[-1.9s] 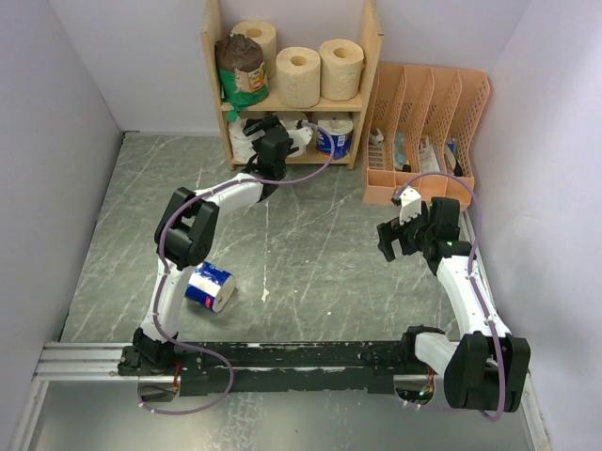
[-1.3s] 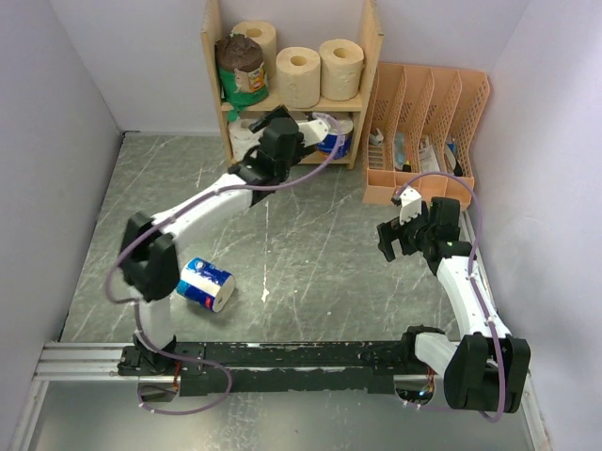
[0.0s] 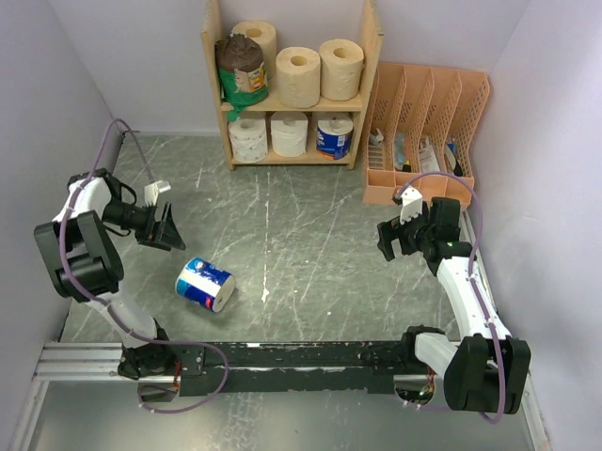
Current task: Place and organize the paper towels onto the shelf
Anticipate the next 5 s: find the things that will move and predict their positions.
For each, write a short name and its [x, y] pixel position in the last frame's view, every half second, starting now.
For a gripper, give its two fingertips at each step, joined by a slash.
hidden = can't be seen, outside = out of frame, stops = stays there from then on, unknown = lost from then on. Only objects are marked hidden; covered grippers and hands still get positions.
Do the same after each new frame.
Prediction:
blue-wrapped paper roll: [206, 285] [206, 285] [212, 283] [221, 282] [241, 234] [271, 205] [275, 163] [287, 167] [290, 183] [293, 189] [292, 190]
robot's left gripper: [172, 248]/[186, 247] [185, 265]/[195, 269] [196, 270]/[201, 274] [213, 280]/[213, 280] [237, 202]/[237, 202] [274, 186]/[274, 186] [288, 159]/[288, 159] [296, 156]/[296, 156] [298, 181]/[298, 182] [300, 187]/[303, 195] [298, 186]/[301, 195]

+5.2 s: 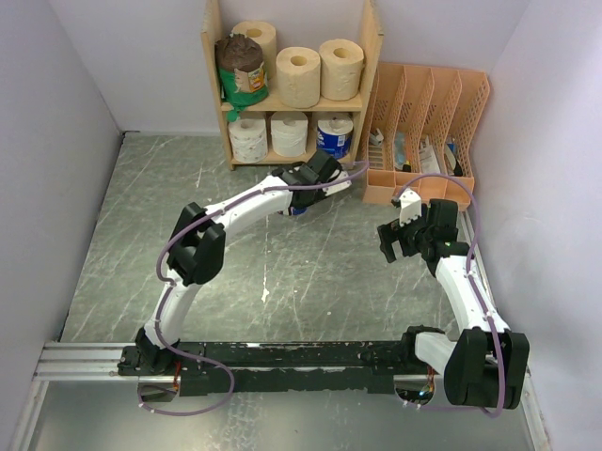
blue-wrapped paper roll: [292, 193] [292, 193] [288, 185] [287, 181] [289, 184] [290, 186] [288, 184] [289, 179] [291, 174] [291, 168] [286, 158]
robot's left gripper: [295, 188]/[301, 200] [298, 192]/[299, 195] [296, 190]/[296, 190] [293, 175]/[293, 175] [292, 174]/[296, 186] [292, 177]/[299, 194] [292, 181]/[295, 188] [294, 183]/[294, 184] [293, 179]/[293, 180] [296, 156]/[297, 157] [296, 143]/[296, 144]

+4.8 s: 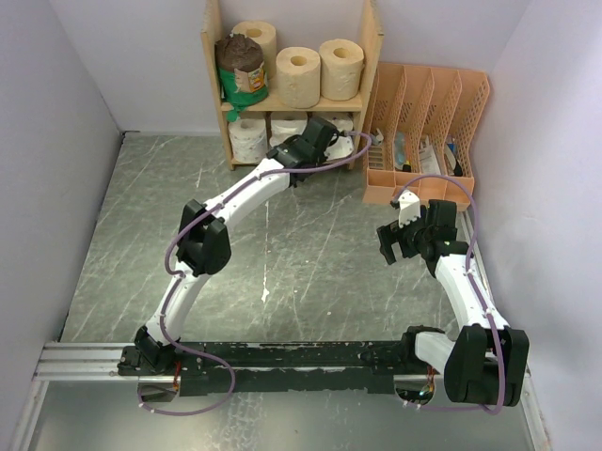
blue-wrapped paper roll: [288, 159] [284, 156] [287, 175] [290, 192] [289, 195] [289, 195] [289, 195] [289, 195] [287, 194] [288, 191] [288, 174]
robot's left gripper: [297, 147]/[298, 148] [289, 138]/[289, 139] [301, 176]/[301, 176] [298, 178]/[305, 199] [295, 164]/[305, 184] [294, 168]/[305, 188] [295, 171]/[307, 191] [298, 174]/[310, 193] [291, 182]/[302, 200] [296, 191]/[299, 195] [294, 184]/[296, 187]

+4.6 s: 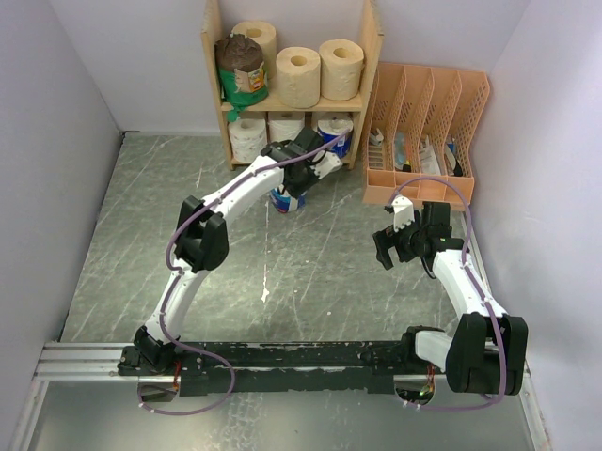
blue-wrapped paper roll: [288, 190] [288, 168] [288, 149] [287, 148] [282, 142] [282, 140] [284, 142] [284, 142] [284, 142] [286, 139] [288, 136]
white paper roll: [286, 127] [286, 125] [286, 123] [287, 120] [287, 117] [287, 115] [287, 115] [287, 115] [287, 115] hidden hidden
robot's left gripper: [297, 193]/[298, 194] [294, 173]/[296, 175] [295, 154]/[298, 157] [295, 141]/[304, 153] [289, 132]/[299, 144] [290, 119]/[301, 133] [302, 124]/[318, 147] [283, 151]/[302, 166] [281, 183]/[303, 191] [287, 160]/[310, 169] [292, 150]/[315, 160]
robot's right gripper: [377, 257]/[404, 241] [377, 257]/[403, 241] [377, 258]/[403, 242] [377, 258]/[404, 242] [377, 258]/[404, 243] [377, 258]/[404, 243] [377, 258]/[404, 243] [376, 258]/[403, 242] [377, 258]/[403, 243] [379, 256]/[406, 241] [399, 234]/[434, 229]

